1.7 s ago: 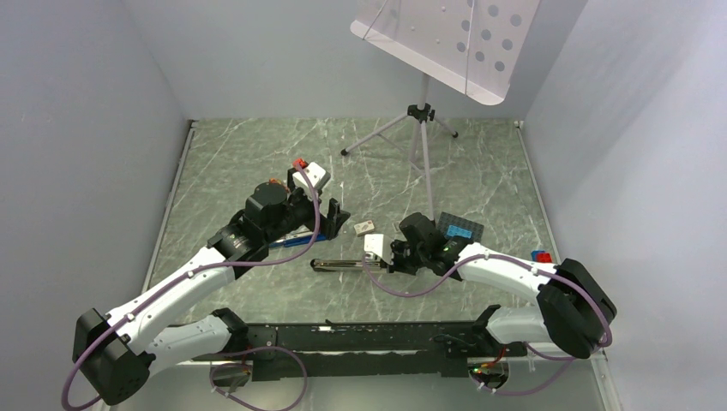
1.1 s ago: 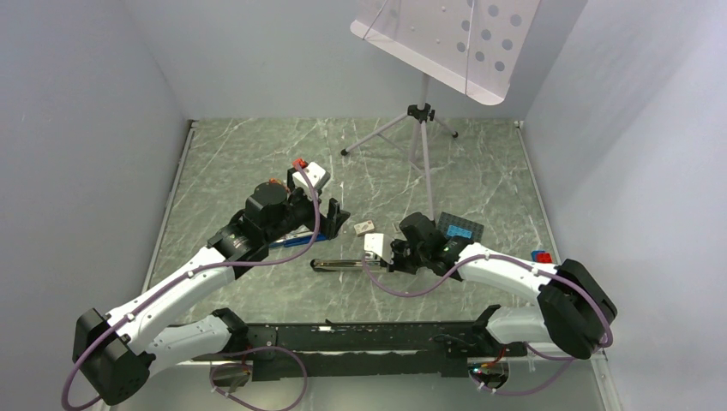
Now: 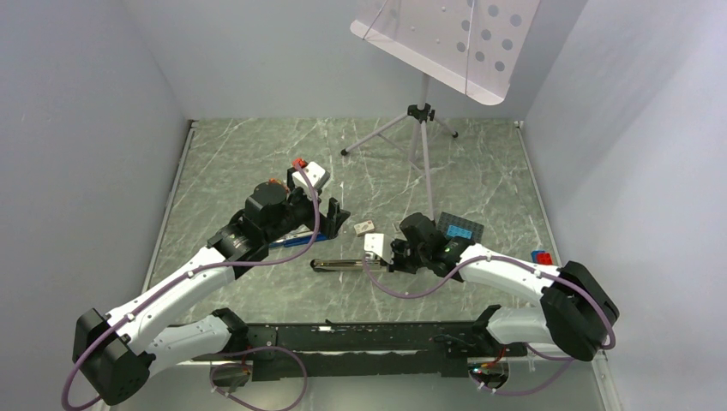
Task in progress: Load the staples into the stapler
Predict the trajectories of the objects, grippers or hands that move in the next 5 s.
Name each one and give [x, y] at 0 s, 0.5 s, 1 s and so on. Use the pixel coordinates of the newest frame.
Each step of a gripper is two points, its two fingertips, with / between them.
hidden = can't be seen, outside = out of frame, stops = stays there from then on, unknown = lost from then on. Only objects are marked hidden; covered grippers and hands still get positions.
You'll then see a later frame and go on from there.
robot's left gripper: [322, 191]/[349, 211] [320, 186]/[347, 202] [331, 200]/[342, 191] [355, 213]/[359, 199] [368, 219]/[368, 202] [370, 219]/[371, 201] [375, 221]/[377, 204] stops
robot's right gripper: [390, 262]/[390, 260] [390, 252]/[391, 251] [386, 240]/[386, 238] [377, 220]/[377, 218] [372, 216]/[372, 214] [368, 217]/[369, 215] [363, 219]/[363, 217] [363, 221]/[363, 219] stops

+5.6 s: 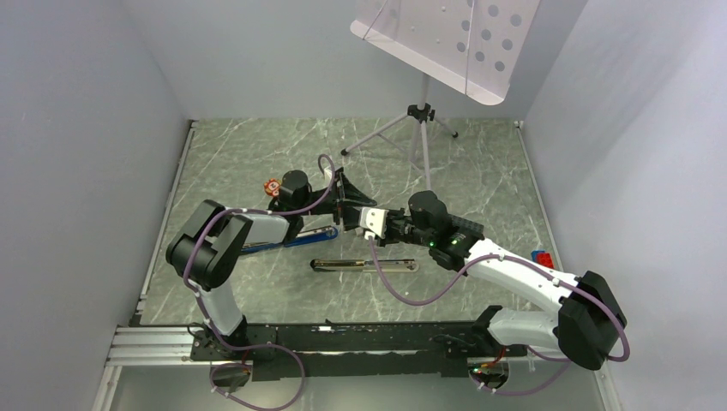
robot's right gripper: [365, 221]/[366, 218] [366, 220]/[366, 217] [367, 220]/[368, 217] [368, 216]/[369, 214] [368, 217]/[369, 215] [367, 217]/[367, 214] [365, 220]/[366, 215] [365, 225]/[366, 220] [366, 219]/[368, 212] [377, 217]/[382, 206] [367, 219]/[371, 207]

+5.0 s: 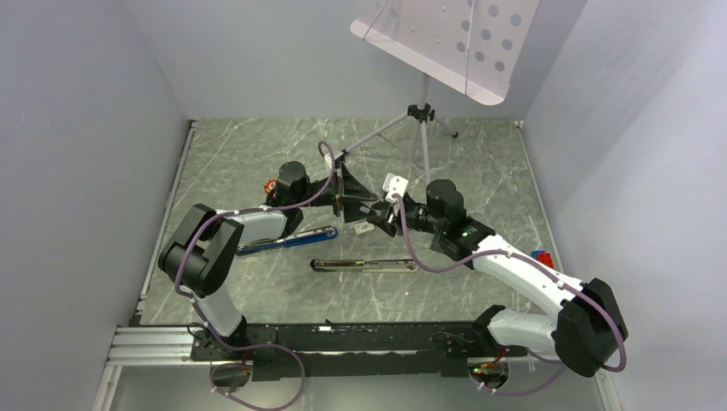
silver staple strip: [366, 209] [366, 207] [365, 206] [370, 209] [384, 217] hidden hidden hidden hidden hidden hidden
robot's left gripper: [376, 213]/[378, 198] [377, 210]/[378, 195] [378, 210]/[378, 196] [378, 210]/[378, 195] [354, 203]/[356, 188] [303, 178]/[324, 178] [289, 196]/[313, 199] stops
robot's right gripper: [366, 219]/[371, 207] [365, 214]/[370, 204] [365, 211]/[368, 203] [365, 208]/[366, 205] [385, 220]/[386, 216] [397, 255]/[397, 251] [388, 260]/[388, 256] stops

